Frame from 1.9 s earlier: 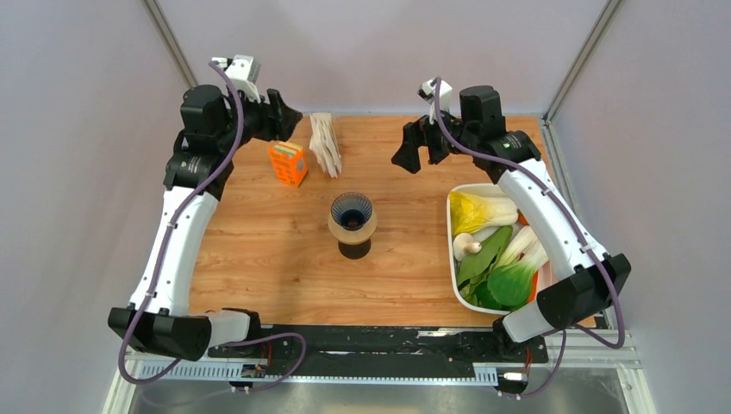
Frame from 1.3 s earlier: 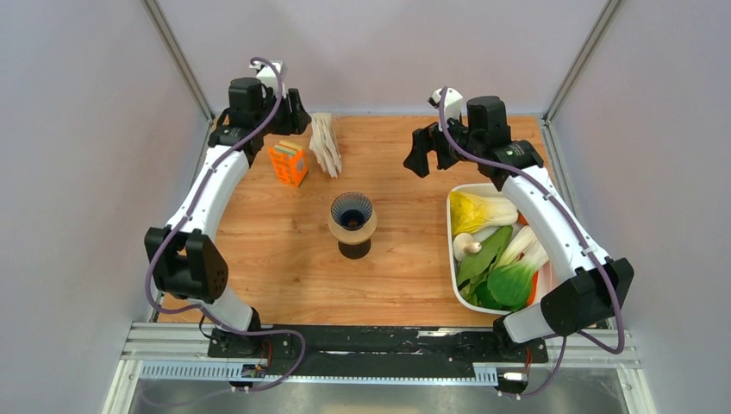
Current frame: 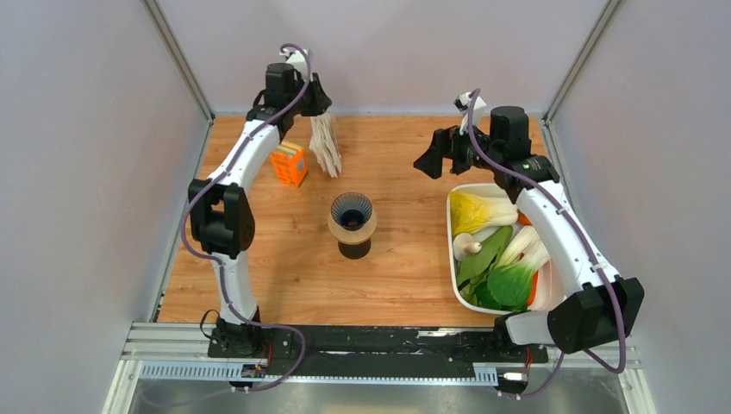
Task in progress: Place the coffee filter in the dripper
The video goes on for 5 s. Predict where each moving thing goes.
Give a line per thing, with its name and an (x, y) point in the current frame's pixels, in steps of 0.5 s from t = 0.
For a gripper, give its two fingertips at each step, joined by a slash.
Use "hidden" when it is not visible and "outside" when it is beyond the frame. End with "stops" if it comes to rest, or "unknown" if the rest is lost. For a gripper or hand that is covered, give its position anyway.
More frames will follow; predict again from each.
white paper coffee filter: (326, 140) (326, 140) (326, 140) (326, 140) (326, 140) (326, 140) (326, 140) (326, 137) (327, 120) (342, 111) (355, 149)
robot's left gripper: (327, 101)/(331, 101) (327, 114)/(330, 114) (327, 120)/(331, 119) (329, 128)/(332, 127) (330, 127)/(332, 127) (328, 127)/(330, 127) (330, 131)/(331, 131) (332, 127)/(332, 127) (329, 104)/(329, 104) (341, 100)/(341, 100) (352, 140)/(352, 140)
robot's right gripper: (416, 163)/(440, 153) (418, 163)/(443, 154) (418, 163)/(443, 154) (418, 163)/(443, 154) (419, 162)/(444, 154) (420, 162)/(445, 153) (420, 162)/(445, 154) (420, 162)/(444, 154) (419, 162)/(443, 154) (419, 162)/(442, 151) (441, 140)/(466, 121)

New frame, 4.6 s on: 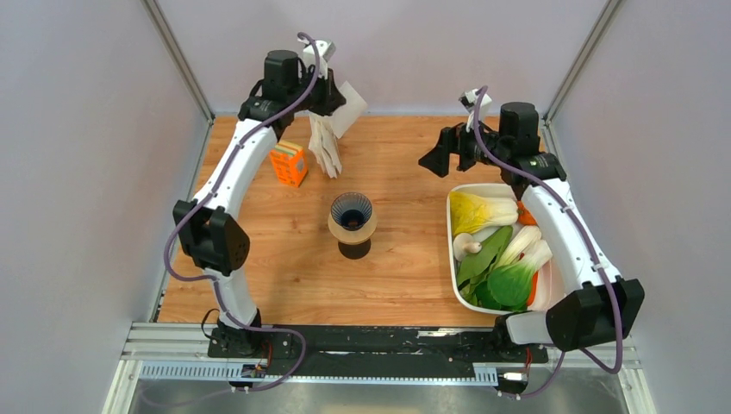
white paper coffee filter: (345, 110) (357, 159) (359, 178) (374, 181) (393, 184) (399, 185) (401, 184) (403, 181) (404, 177) (424, 156) (456, 123)
robot's left gripper: (346, 100)/(346, 100) (355, 159)/(355, 159) (360, 193)/(360, 193) (385, 195)/(385, 195) (401, 200)/(401, 200) (402, 201)/(402, 201) (402, 198)/(402, 198) (402, 198)/(402, 198) (401, 197)/(401, 197) (425, 183)/(406, 188) (429, 129)/(429, 156)
robot's right gripper: (421, 160)/(443, 147) (446, 136)/(472, 118) (430, 148)/(448, 132) (403, 161)/(422, 143) (384, 168)/(405, 149) (386, 178)/(400, 163) (394, 175)/(405, 164) (397, 174)/(411, 159) (404, 172)/(412, 165) (423, 153)/(423, 153) (463, 120)/(463, 120)

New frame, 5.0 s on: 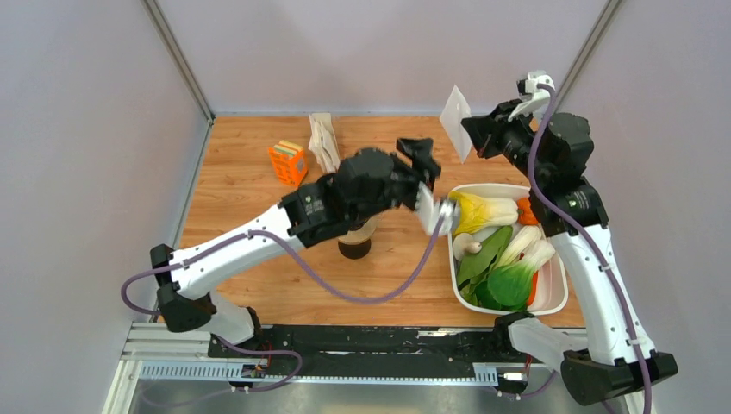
white paper coffee filter: (457, 122) (442, 134) (437, 139) (436, 140) (435, 141) (435, 141) (433, 142) (432, 144) (433, 142) (436, 141) (441, 143)
robot's left gripper: (428, 140)/(425, 165) (409, 120)/(429, 140) (398, 131)/(417, 148) (404, 130)/(423, 146) (424, 139)/(443, 154) (418, 139)/(433, 148) (422, 136)/(438, 147) (417, 135)/(434, 144) (425, 148)/(428, 149) stops
robot's right gripper: (463, 119)/(463, 119) (452, 131)/(452, 131) (452, 136)/(452, 136) (444, 135)/(444, 135) (441, 136)/(441, 136) (438, 137)/(438, 137) (439, 137)/(439, 137) (437, 140)/(437, 140) (438, 140)/(438, 140) (434, 139)/(458, 140) (436, 140)/(458, 134)

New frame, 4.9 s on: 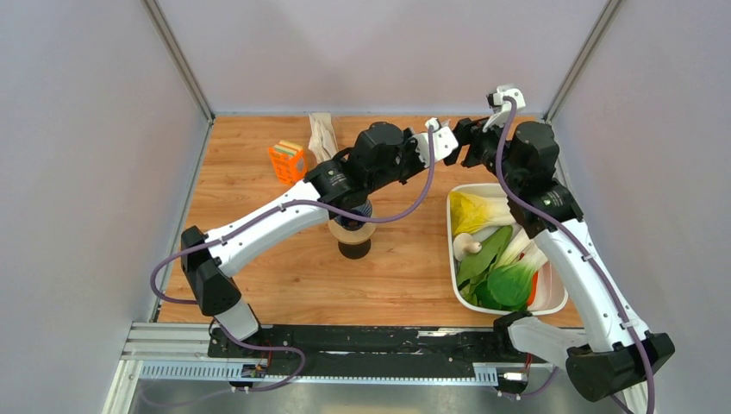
white paper coffee filter: (441, 142) (443, 146) (432, 159) (424, 172) (424, 180) (424, 182) (423, 181) (418, 180) (414, 178) stops
robot's left gripper: (425, 151)/(425, 151) (422, 147)/(422, 147) (413, 146)/(413, 146) (419, 172)/(419, 172) (422, 177)/(422, 177) (408, 161)/(412, 173) (411, 170)/(416, 182) (416, 174)/(417, 176) (408, 175)/(408, 175) (407, 180)/(407, 180) (414, 184)/(414, 184)
robot's right gripper: (436, 136)/(461, 129) (433, 148)/(458, 139) (464, 160)/(488, 134) (452, 187)/(459, 164) (435, 184)/(435, 184) (438, 184)/(438, 184) (437, 182)/(437, 182) (435, 182)/(435, 182) (438, 189)/(439, 184) (435, 187)/(435, 187) (423, 191)/(423, 191)

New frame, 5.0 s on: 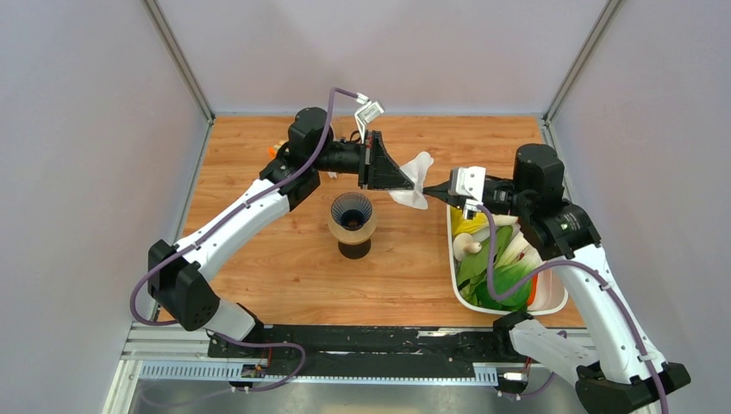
white paper coffee filter: (411, 181) (398, 193) (400, 203) (402, 213) (405, 215) (401, 218) (402, 222) (406, 218) (409, 207) (397, 220) (392, 230)
robot's left gripper: (414, 185)/(414, 185) (401, 193)/(401, 193) (403, 212)/(403, 212) (408, 213)/(408, 213) (410, 204)/(405, 218) (414, 204)/(409, 222) (412, 215)/(412, 215) (414, 212)/(412, 220) (398, 196)/(398, 214) (404, 204)/(404, 204) (402, 208)/(402, 208)
robot's right gripper: (423, 191)/(423, 190) (435, 226)/(443, 184) (427, 241)/(430, 197) (420, 237)/(419, 226) (419, 231)/(419, 231) (416, 234)/(416, 234) (412, 244)/(412, 221) (407, 230)/(407, 230) (415, 219)/(415, 219) (412, 236)/(418, 196) (407, 252)/(408, 209)

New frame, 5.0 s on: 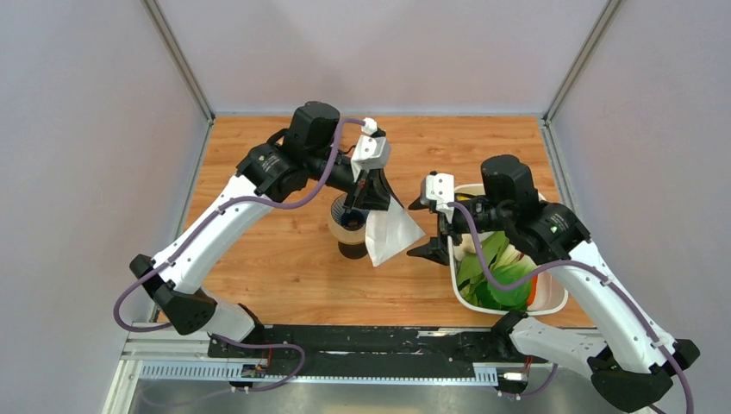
white paper coffee filter: (392, 231) (395, 223) (400, 223) (399, 225) (396, 222) (398, 214) (399, 217) (394, 228) (390, 235) (387, 241) (388, 231)
robot's left gripper: (402, 209)/(402, 209) (407, 210)/(407, 210) (412, 210)/(412, 210) (410, 209)/(410, 209) (402, 206)/(402, 206) (403, 200)/(402, 211) (409, 205)/(408, 225) (411, 210)/(411, 210) (404, 221)/(404, 221) (403, 226)/(403, 226) (407, 221)/(407, 221)
robot's right gripper: (407, 252)/(408, 209) (408, 240)/(409, 217) (410, 239)/(411, 217) (410, 243)/(412, 210) (417, 234)/(419, 222) (418, 226)/(418, 226) (415, 227)/(415, 227) (414, 238)/(415, 222) (412, 256)/(413, 211) (403, 259)/(400, 220) (396, 248)/(395, 233)

